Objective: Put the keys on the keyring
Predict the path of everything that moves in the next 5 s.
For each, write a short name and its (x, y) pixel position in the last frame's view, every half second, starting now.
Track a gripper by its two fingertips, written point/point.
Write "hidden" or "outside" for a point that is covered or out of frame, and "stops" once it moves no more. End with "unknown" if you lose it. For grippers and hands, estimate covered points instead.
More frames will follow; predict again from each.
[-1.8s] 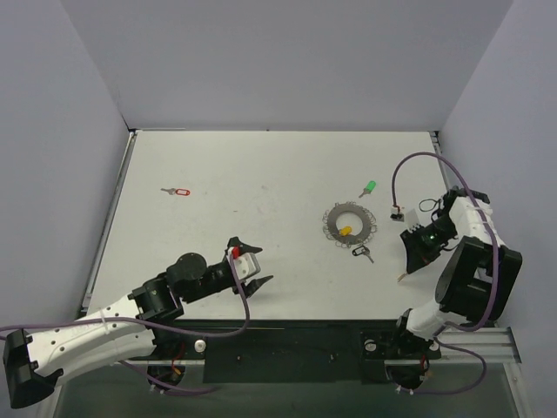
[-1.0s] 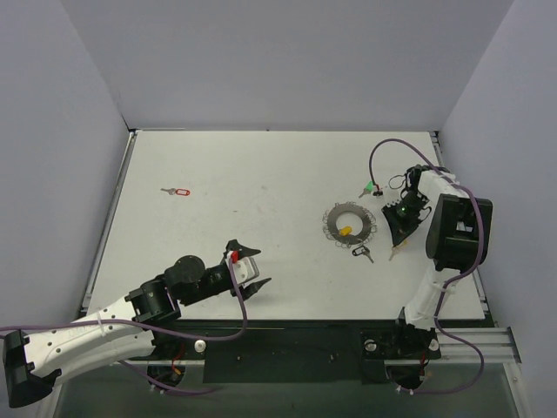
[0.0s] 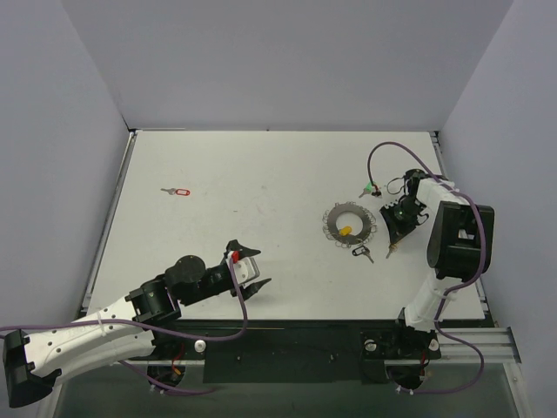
robot's left gripper: (260, 252)/(271, 278) (260, 252)/(271, 278) (260, 253)/(271, 279) (264, 244)/(280, 268) (271, 247)/(288, 254) (271, 250)/(287, 253) (268, 254)/(284, 256) (275, 252)/(290, 252) (307, 238)/(315, 237) (318, 239)/(325, 240) (323, 236)/(326, 237)
robot's right gripper: (392, 243)/(393, 242) (389, 242)/(391, 241) (389, 240)/(394, 237) (381, 225)/(387, 220) (370, 221)/(376, 216) (376, 215)/(383, 213) (376, 208)/(382, 205) (370, 212)/(375, 209) (374, 204)/(379, 200) (368, 211)/(372, 207) (367, 210)/(372, 207)

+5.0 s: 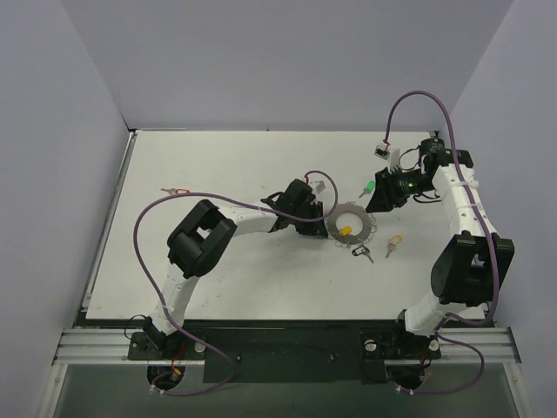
robot's left gripper: (323, 236)/(326, 237) (322, 233)/(326, 233) (324, 234)/(327, 234) (327, 236)/(329, 236) (293, 227)/(299, 228) (226, 209)/(246, 211) (219, 217)/(239, 220) (199, 216)/(221, 217) (209, 219)/(231, 221) (243, 230)/(259, 231) (255, 233)/(268, 232)
robot's right gripper: (367, 210)/(372, 207) (367, 211)/(371, 207) (366, 212)/(371, 208) (366, 213)/(370, 209) (352, 252)/(350, 240) (336, 228)/(333, 218) (329, 227)/(329, 220) (326, 233)/(326, 225) (322, 231)/(322, 223) (365, 199)/(373, 197) (374, 207)/(381, 208)

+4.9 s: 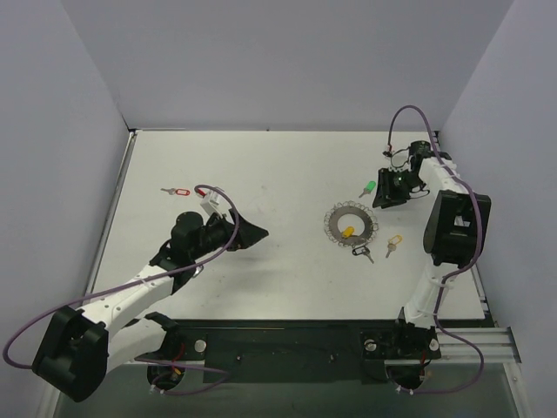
metal keyring disc with small rings: (352, 224) (352, 224) (352, 224) (349, 223) (348, 221) (347, 218) (342, 222) (313, 246) (299, 260) stops
key with black tag: (363, 253) (363, 253) (363, 253) (363, 253) (361, 250) (353, 245) (333, 243) (278, 246) (267, 244) (267, 244) hidden
key with solid yellow tag: (348, 233) (348, 233) (348, 233) (347, 231) (344, 229) (339, 227) (328, 232) (288, 258) (266, 272) stops
robot's left gripper: (254, 233)/(267, 232) (256, 235)/(269, 234) (257, 238)/(269, 237) (257, 238)/(269, 237) (256, 237)/(268, 236) (258, 235)/(269, 237) (259, 216)/(269, 229) (282, 218)/(286, 232) (279, 221)/(286, 231) (277, 235)/(287, 237) (279, 249)/(288, 254)
robot's right gripper: (375, 207)/(381, 207) (376, 217)/(381, 217) (374, 219)/(379, 219) (374, 220)/(376, 221) (373, 217)/(374, 217) (363, 205)/(365, 204) (346, 203)/(347, 201) (329, 210)/(330, 208) (321, 222)/(323, 218) (322, 234)/(330, 229) (339, 260)/(339, 250)

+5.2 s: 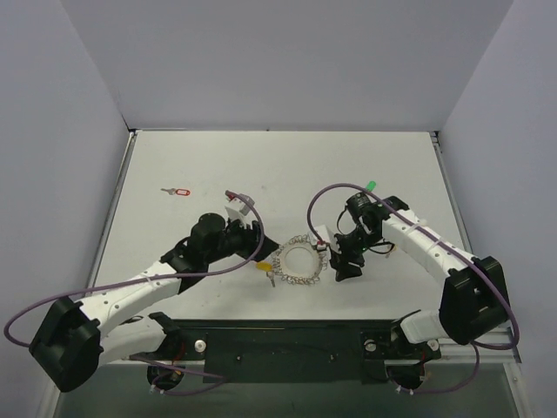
robot's left gripper: (265, 239)/(278, 245) (247, 236)/(263, 240) (251, 240)/(265, 244) (246, 241)/(260, 244) (257, 262)/(270, 265) stops
robot's right gripper: (337, 279)/(333, 265) (331, 272)/(331, 260) (317, 270)/(321, 261) (325, 258)/(330, 254) (319, 265)/(322, 262) (324, 268)/(327, 265) (325, 268)/(330, 265) (323, 270)/(328, 268) (322, 270)/(326, 268) stops

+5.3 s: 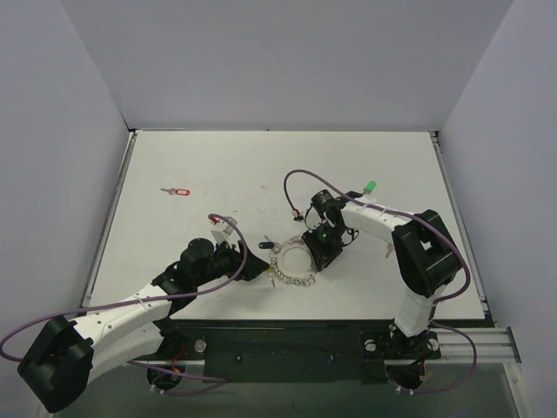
metal keyring disc with small rings: (296, 260) (296, 260) (296, 260) (297, 260) (300, 256) (315, 257) (319, 257) (318, 254) stops
key with black tag: (267, 244) (267, 244) (267, 244) (268, 244) (271, 243) (296, 259) (300, 277) (301, 269) (305, 265) stops
key with solid yellow tag: (266, 272) (266, 272) (266, 272) (267, 272) (271, 273) (303, 276) (322, 281) (323, 279) (329, 278) (320, 273) (319, 276)
robot's left gripper: (256, 262)/(268, 265) (256, 262)/(268, 265) (256, 261)/(268, 264) (256, 260)/(268, 264) (268, 249)/(277, 260) (289, 233)/(294, 248) (305, 235)/(308, 245) (311, 237)/(315, 247) (311, 236)/(316, 245) (315, 236)/(319, 245) (318, 233)/(321, 238)
robot's right gripper: (319, 269)/(324, 266) (320, 270)/(323, 267) (320, 271)/(323, 269) (319, 271)/(320, 270) (322, 256)/(322, 254) (326, 240)/(326, 238) (325, 242)/(324, 240) (321, 236)/(320, 234) stops

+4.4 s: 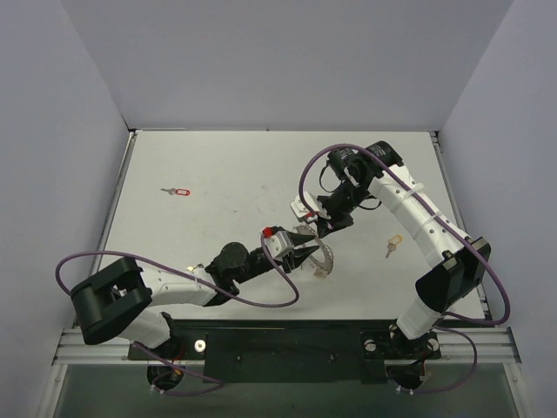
metal keyring disc with small rings: (314, 249) (317, 250) (319, 250) (306, 253) (305, 257) (305, 249) (305, 243) (309, 243) (309, 244) (317, 249) (312, 240)
key with black tag: (305, 265) (305, 264) (308, 261) (302, 260) (302, 275) (301, 278) (298, 259) (299, 258) (301, 259) (312, 278) (315, 246)
key with solid yellow tag: (320, 273) (319, 276) (321, 278) (306, 281) (300, 285) (301, 280) (310, 271) (318, 268) (312, 273) (312, 282) (306, 259)
robot's left gripper: (315, 237)/(319, 246) (317, 233)/(320, 238) (320, 235)/(320, 235) (305, 238)/(305, 238) (303, 240)/(303, 240) (306, 231)/(306, 231) (307, 224)/(307, 224) (307, 224)/(307, 224) (307, 224)/(307, 224) (279, 219)/(286, 231) (291, 239)/(294, 245)
robot's right gripper: (319, 237)/(318, 235) (320, 238)/(318, 236) (322, 238)/(321, 236) (328, 244)/(323, 232) (318, 238)/(317, 227) (311, 232)/(313, 223) (312, 231)/(313, 224) (310, 227)/(311, 223) (309, 228)/(309, 226) (321, 226)/(320, 224) (323, 226)/(323, 223)

